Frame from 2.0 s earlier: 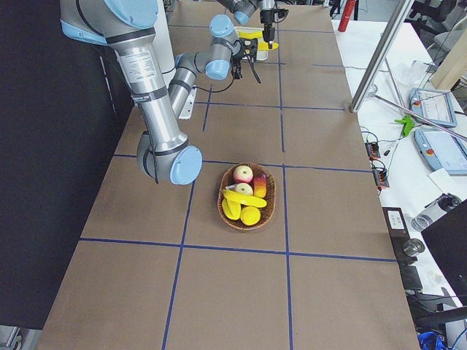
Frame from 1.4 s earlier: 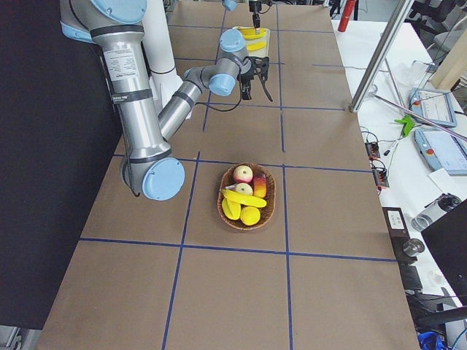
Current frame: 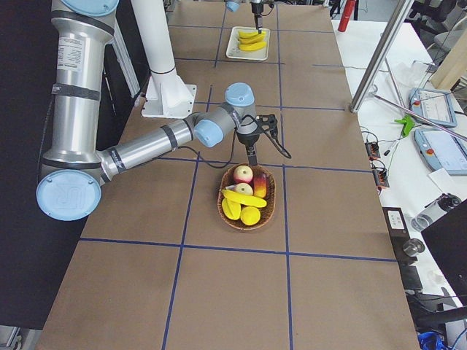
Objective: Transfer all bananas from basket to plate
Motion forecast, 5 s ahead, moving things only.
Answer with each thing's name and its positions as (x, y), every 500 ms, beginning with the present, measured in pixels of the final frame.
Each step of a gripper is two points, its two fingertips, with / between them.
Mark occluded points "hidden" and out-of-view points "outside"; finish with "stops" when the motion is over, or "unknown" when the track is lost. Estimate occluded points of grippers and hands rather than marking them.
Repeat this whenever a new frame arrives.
yellow banana: (244, 198) (244, 198) (244, 198) (244, 198) (244, 198) (244, 198) (252, 193) (270, 158) (285, 118) (269, 80) (264, 70)
robot's left gripper: (256, 31)/(258, 35) (258, 32)/(260, 36) (260, 33)/(262, 37) (261, 33)/(263, 37) (262, 33)/(264, 37) (262, 33)/(264, 37) (262, 33)/(264, 37) (263, 34)/(266, 38) (272, 37)/(277, 38) (271, 47)/(280, 45) (267, 59)/(279, 56)
robot's right gripper: (252, 145)/(255, 163) (239, 170)/(239, 189) (240, 180)/(236, 200) (241, 189)/(237, 209) (237, 190)/(233, 210) (236, 192)/(234, 203) (240, 188)/(240, 198) (263, 157)/(263, 167) (276, 104)/(276, 113) (260, 75)/(260, 83) (249, 65)/(250, 72)

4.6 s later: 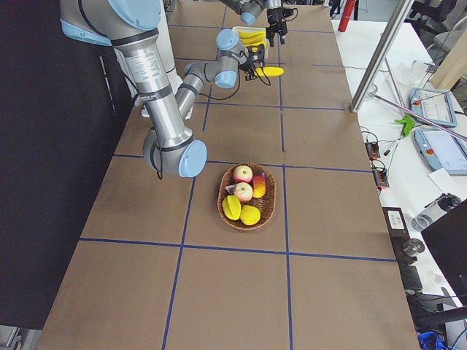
yellow banana: (266, 71) (264, 69) (261, 67) (260, 64) (263, 59) (266, 53) (264, 44) (258, 32) (255, 32) stops
robot's left gripper: (271, 49)/(281, 46) (265, 62)/(277, 59) (260, 67)/(271, 63) (258, 69)/(265, 67) (259, 69)/(264, 67) (263, 66)/(267, 65) (268, 48)/(270, 48) (260, 35)/(261, 36) (256, 33)/(257, 35) (256, 32)/(258, 34) (256, 28)/(259, 31)
robot's right gripper: (256, 71)/(256, 78) (249, 64)/(249, 72) (248, 64)/(249, 71) (248, 64)/(248, 71) (246, 57)/(247, 71) (244, 51)/(246, 69) (254, 60)/(254, 78) (264, 71)/(264, 87) (267, 73)/(267, 90) (268, 78)/(268, 95) (272, 105)/(275, 122)

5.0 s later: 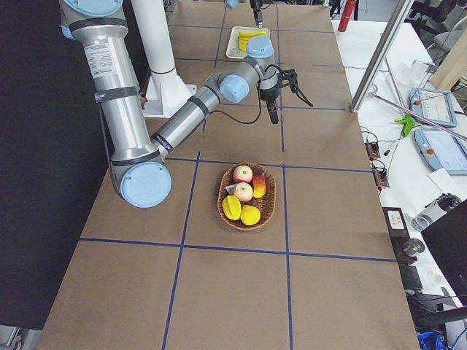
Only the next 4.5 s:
robot's left gripper: (257, 27)/(259, 30) (262, 17)/(263, 20) (262, 3)/(261, 9) (258, 0)/(257, 5) outside stops
robot's right gripper: (272, 108)/(276, 125) (278, 148)/(285, 168) (271, 192)/(279, 215) (263, 203)/(269, 227) (260, 207)/(265, 232) (254, 209)/(255, 235) (248, 218)/(247, 244) (246, 222)/(245, 249) stops

